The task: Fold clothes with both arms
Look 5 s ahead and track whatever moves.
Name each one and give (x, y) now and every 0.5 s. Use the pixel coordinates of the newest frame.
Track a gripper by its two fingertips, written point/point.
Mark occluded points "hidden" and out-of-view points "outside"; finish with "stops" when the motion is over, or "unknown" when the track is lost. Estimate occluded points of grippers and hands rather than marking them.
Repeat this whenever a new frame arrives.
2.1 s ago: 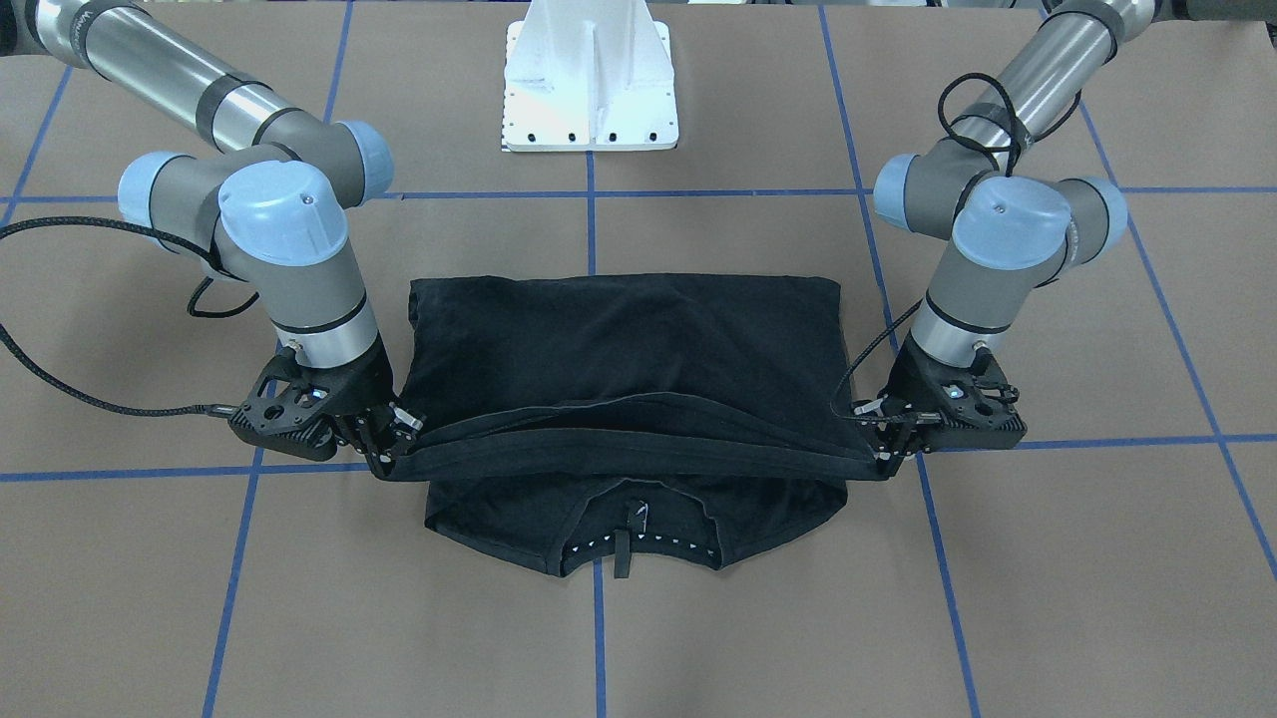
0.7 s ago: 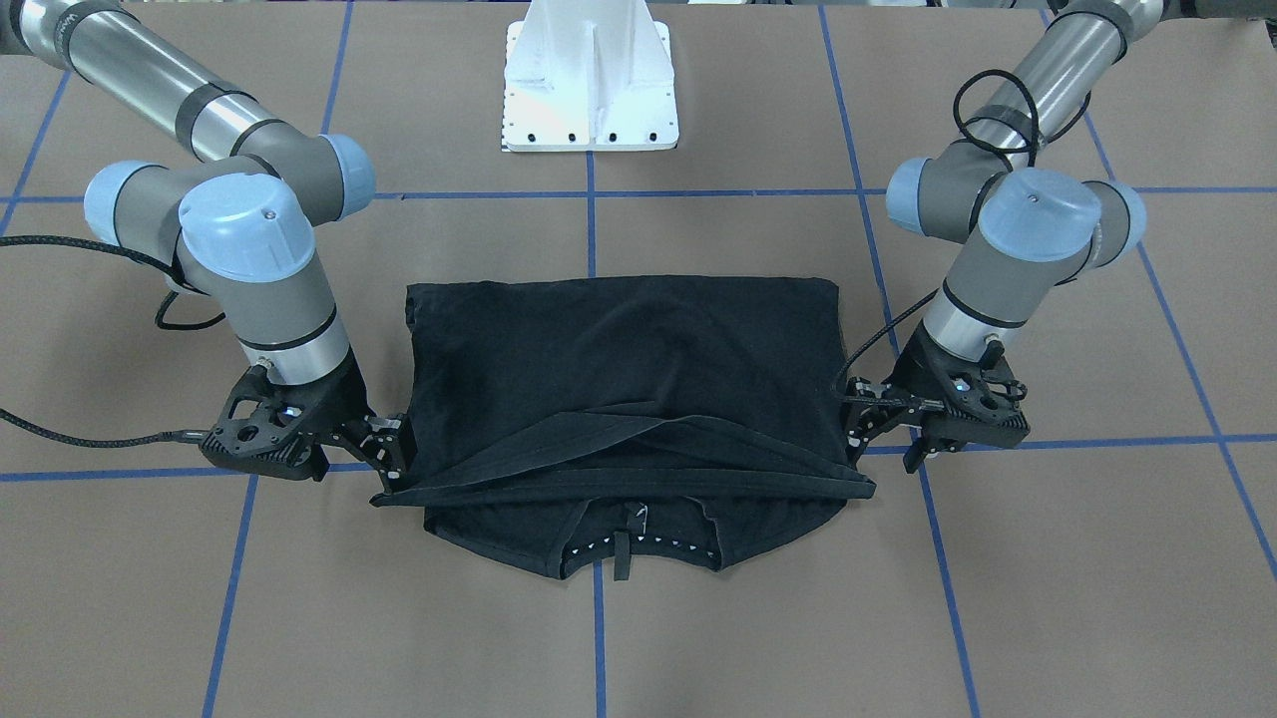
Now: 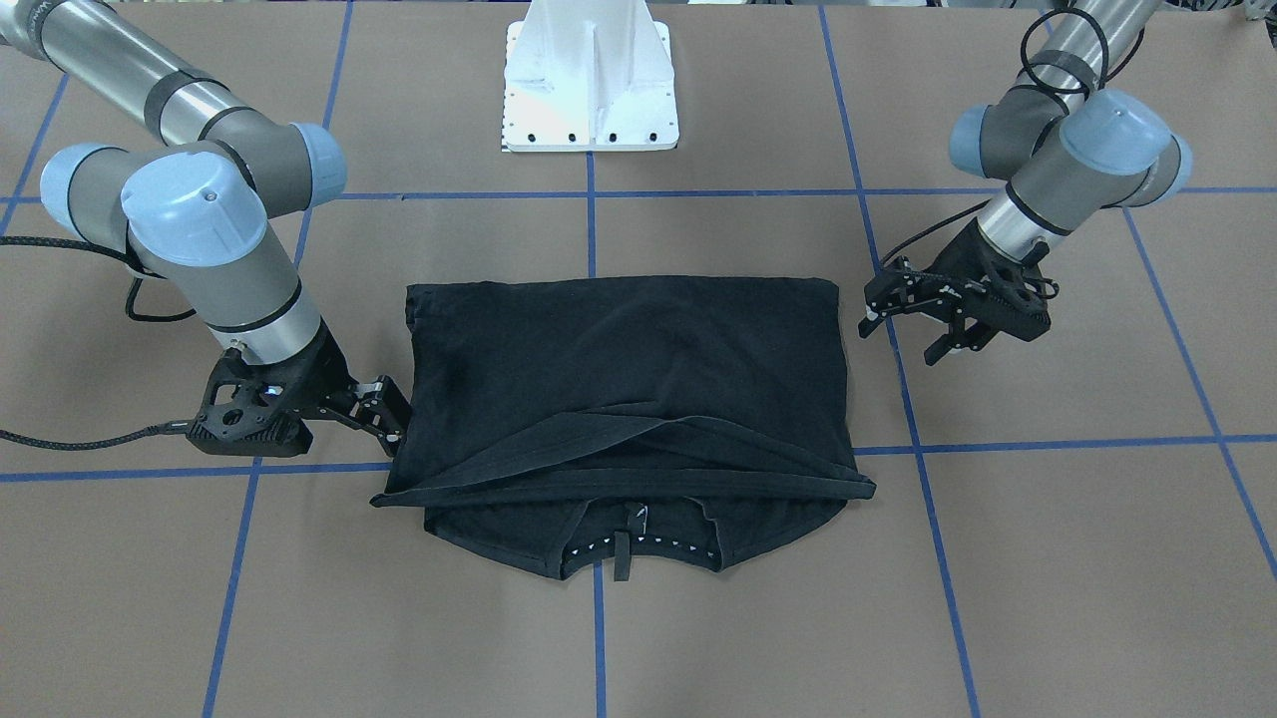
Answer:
black T-shirt: (629, 411) (629, 411) (629, 411) (629, 411) (635, 409) (642, 409) (684, 452) (715, 476) (740, 490) (765, 504) (774, 509)
robot's left gripper: (923, 361)/(862, 336) (858, 313)/(806, 288) (839, 303)/(793, 281) (823, 299)/(797, 287) (814, 292)/(802, 286) (840, 287)/(839, 287) (910, 414)/(909, 413) (1005, 577)/(1003, 577) (1080, 615)/(1060, 608) (1154, 614)/(1071, 583) (1151, 582)/(1060, 550)
robot's right gripper: (393, 451)/(313, 448) (394, 447)/(313, 445) (395, 446)/(314, 444) (395, 446)/(314, 445) (396, 446)/(315, 445) (398, 445)/(318, 443) (403, 443)/(323, 441) (410, 440)/(330, 439) (422, 435)/(343, 435) (485, 441)/(408, 437) (581, 453)/(511, 444)

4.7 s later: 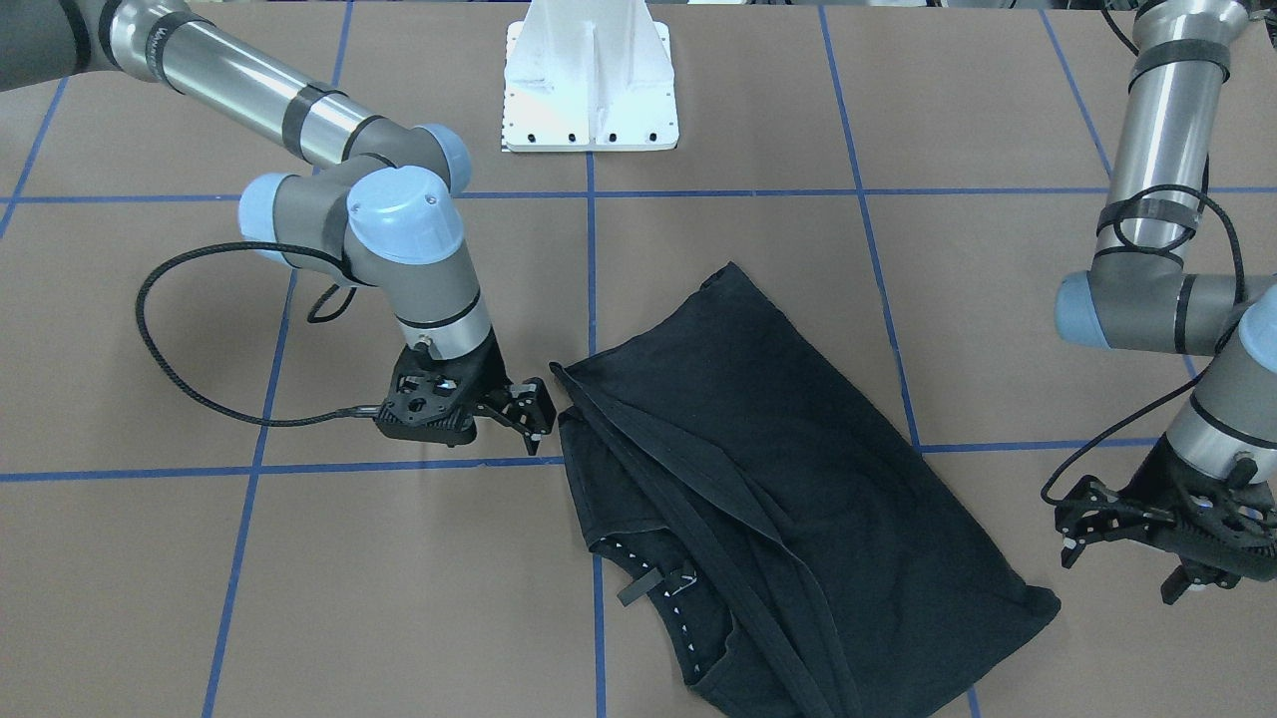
black T-shirt: (774, 509) (774, 509) (774, 509) (774, 509) (774, 509) (728, 493) (695, 450) (684, 428) (681, 421) stops
robot's left gripper: (1160, 598)/(1067, 564) (1147, 579)/(1057, 547) (1145, 578)/(1056, 546) (1145, 577)/(1055, 546) (1144, 577)/(1055, 546) (1141, 576)/(1052, 546) (1141, 576)/(1052, 546) (1141, 576)/(1052, 546) (1139, 576)/(1051, 546) (1120, 559)/(1035, 529) (1117, 552)/(1033, 521)
robot's right gripper: (527, 449)/(453, 443) (595, 445)/(529, 435) (604, 433)/(549, 424) (596, 433)/(564, 427) (578, 435)/(576, 434) (531, 395)/(529, 394) (545, 270)/(543, 270) (559, 223)/(557, 223) (556, 236)/(533, 236) (605, 272)/(537, 274) (634, 325)/(598, 327)

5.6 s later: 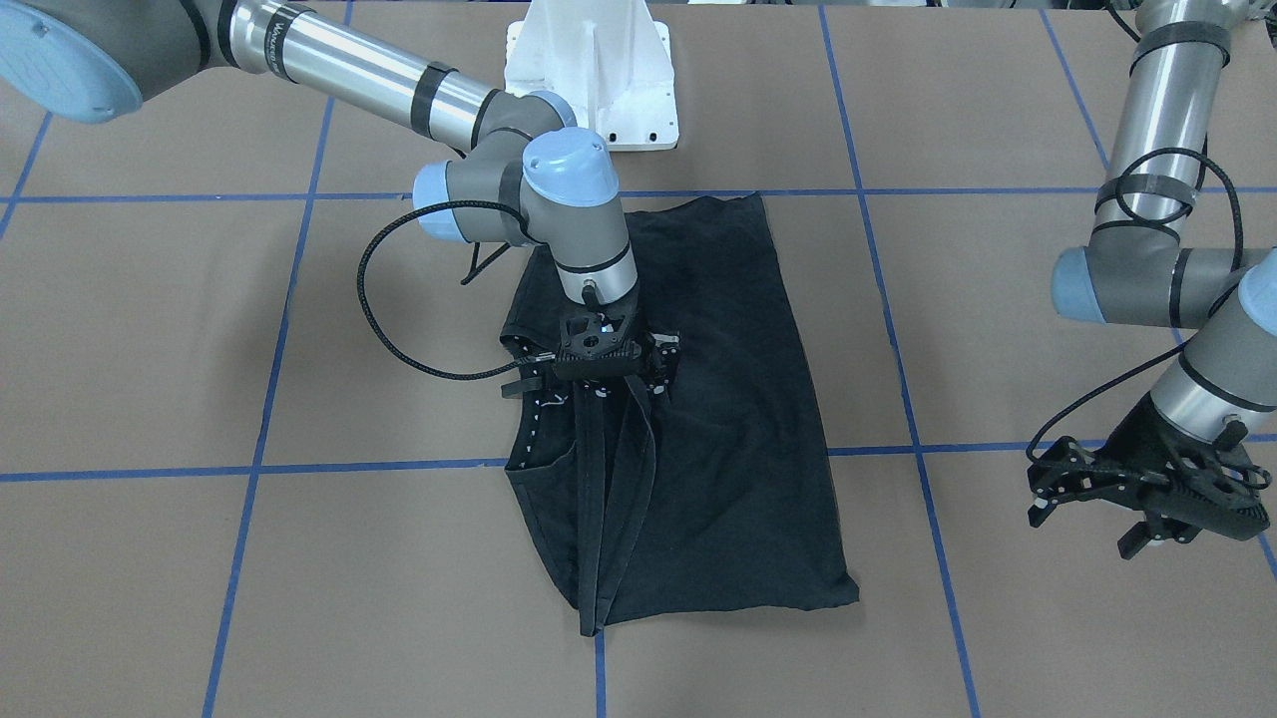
robot's right gripper: (653, 406)/(616, 408) (656, 420)/(628, 422) (648, 421)/(643, 421) (628, 414)/(627, 414) (565, 405)/(563, 405) (552, 403)/(545, 404) (591, 377)/(539, 381) (611, 274)/(546, 274) (597, 232)/(544, 234) (587, 226)/(557, 227) (582, 228)/(561, 229)

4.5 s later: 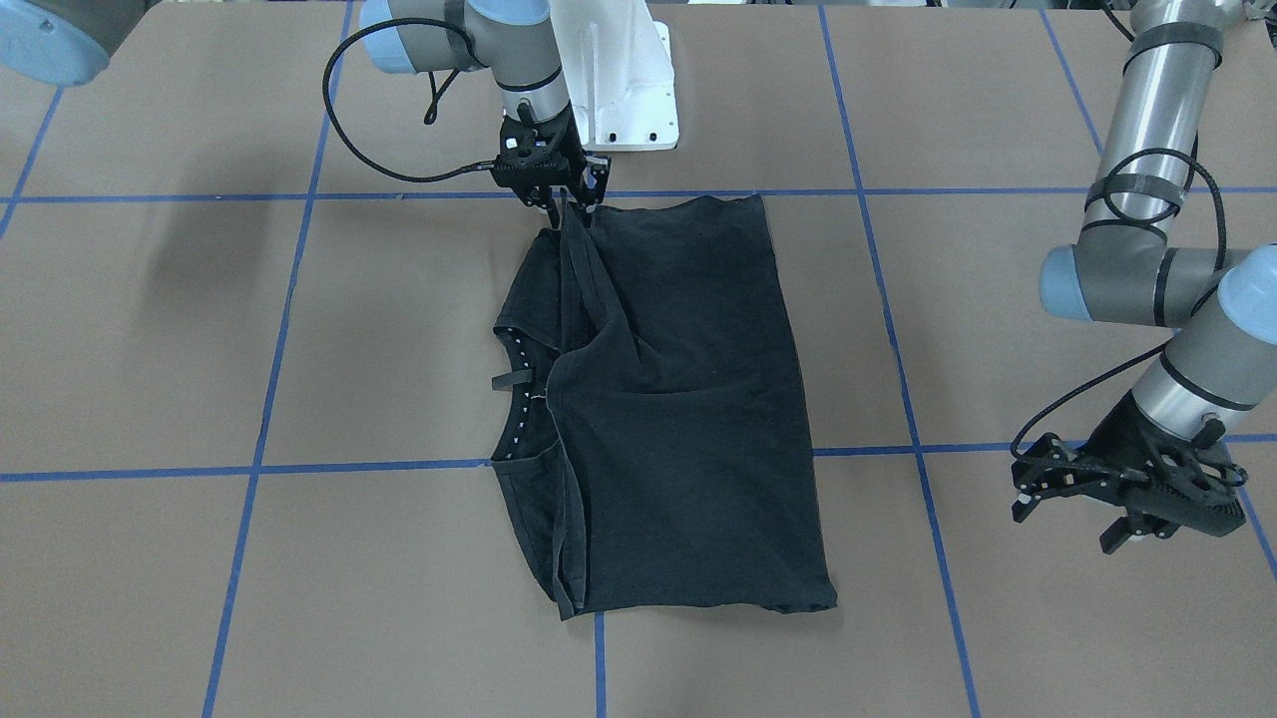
black T-shirt: (668, 413) (668, 413) (666, 410) (659, 403) (653, 396) stops
robot's left gripper: (1099, 546)/(1017, 516) (1099, 546)/(1017, 516) (1099, 546)/(1017, 516) (1099, 546)/(1017, 516) (1099, 545)/(1017, 516) (1098, 545)/(1016, 517) (1082, 531)/(1002, 505) (948, 388)/(884, 366) (810, 260)/(758, 243) (759, 217)/(714, 209) (747, 201)/(703, 198)
robot's right gripper: (587, 226)/(558, 227) (581, 228)/(562, 229) (572, 229)/(572, 229) (543, 226)/(543, 226) (534, 201)/(534, 201) (528, 198)/(528, 198) (534, 233)/(493, 235) (514, 262)/(446, 264) (501, 272)/(432, 274) stops

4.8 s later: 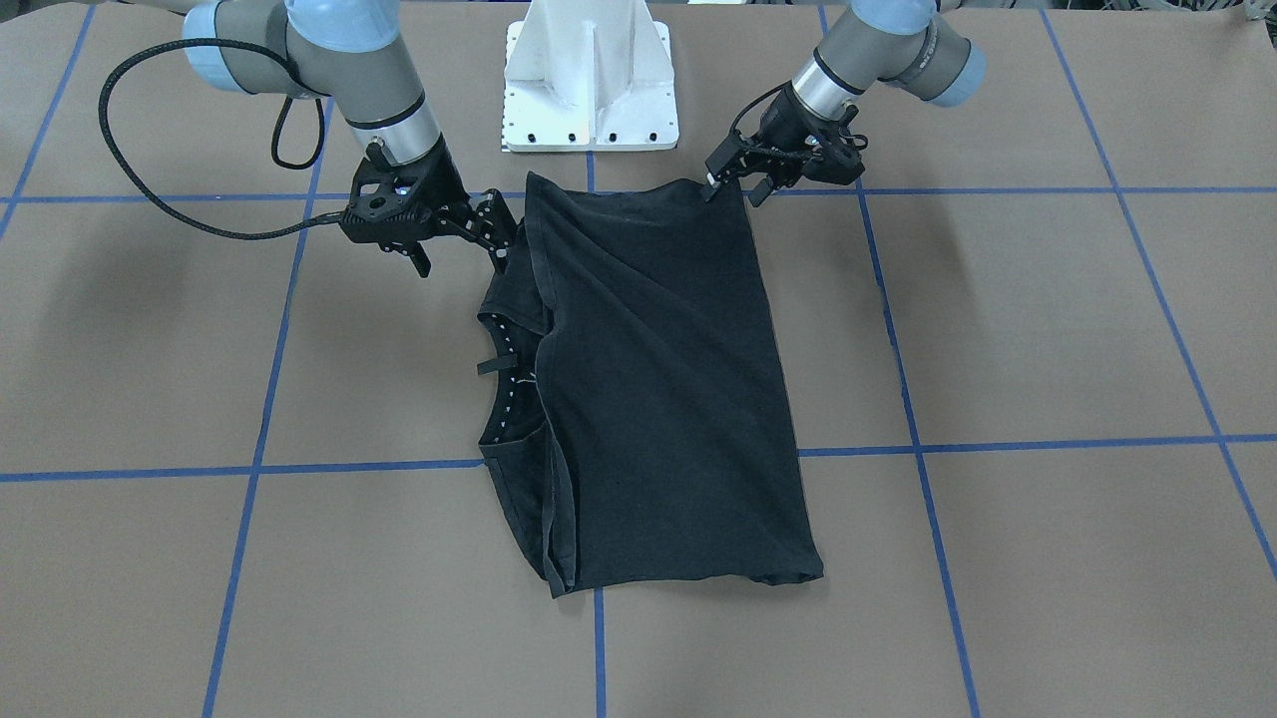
robot's left gripper: (750, 205)/(706, 200) (746, 199)/(702, 196) (746, 198)/(702, 197) (732, 199)/(703, 197) (718, 200)/(717, 200) stops
robot's right gripper: (500, 273)/(431, 275) (501, 272)/(431, 275) (500, 272)/(431, 275) (501, 272)/(432, 274) (505, 272)/(436, 274) (527, 266)/(464, 262) (546, 242)/(491, 237) (548, 240)/(504, 236) (543, 243)/(510, 239) (538, 242)/(522, 240) (534, 240)/(532, 239)

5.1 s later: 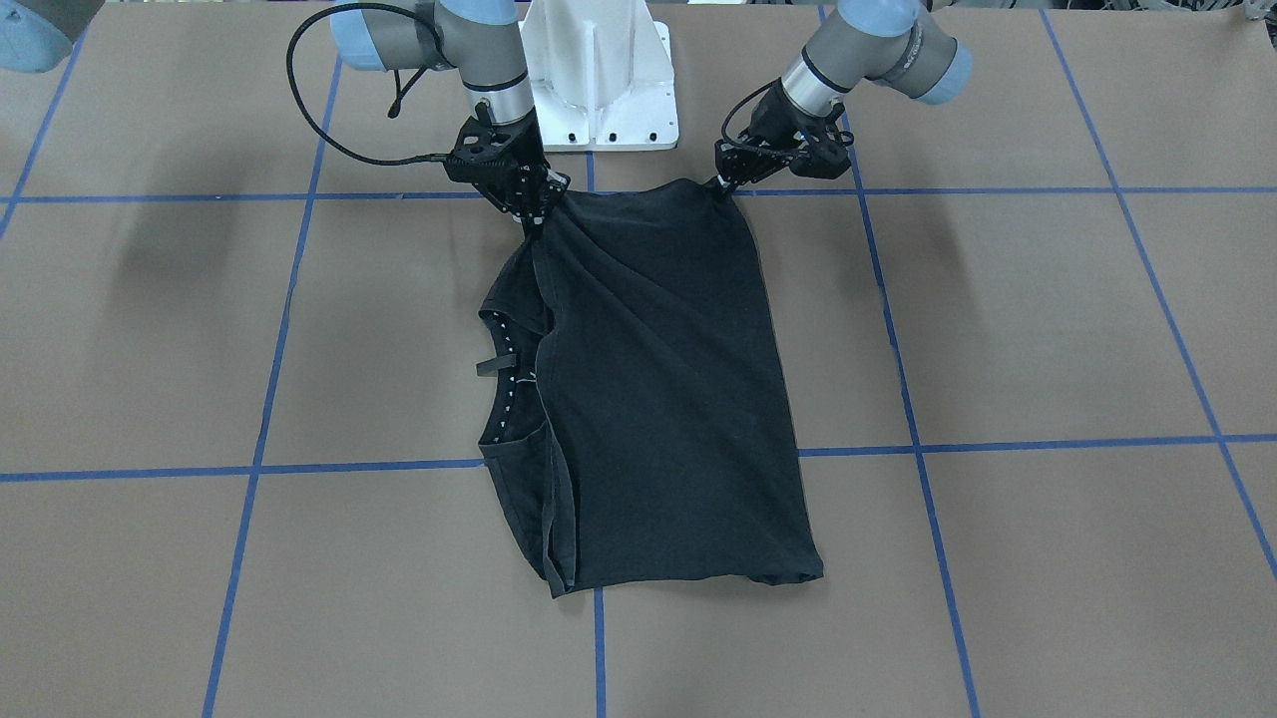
black T-shirt: (648, 391) (648, 385) (641, 359) (633, 331) (626, 303) (624, 319) (623, 342) (621, 352) (619, 357) stops
robot's left gripper: (716, 198)/(716, 198) (705, 173)/(705, 173) (694, 97)/(693, 97) (702, 61)/(701, 61) (711, 186)/(710, 186) (740, 271)/(739, 271) (741, 327)/(740, 327) (757, 367)/(756, 367) (780, 372)/(736, 374) (818, 370)/(752, 364) (840, 372)/(773, 361)
robot's right gripper: (535, 239)/(532, 239) (540, 224)/(537, 224) (529, 141)/(526, 141) (518, 102)/(515, 102) (521, 212)/(518, 211) (518, 297)/(515, 297) (525, 348)/(521, 348) (522, 394)/(519, 393) (535, 427)/(502, 420) (586, 348)/(510, 341) (622, 277)/(554, 275)

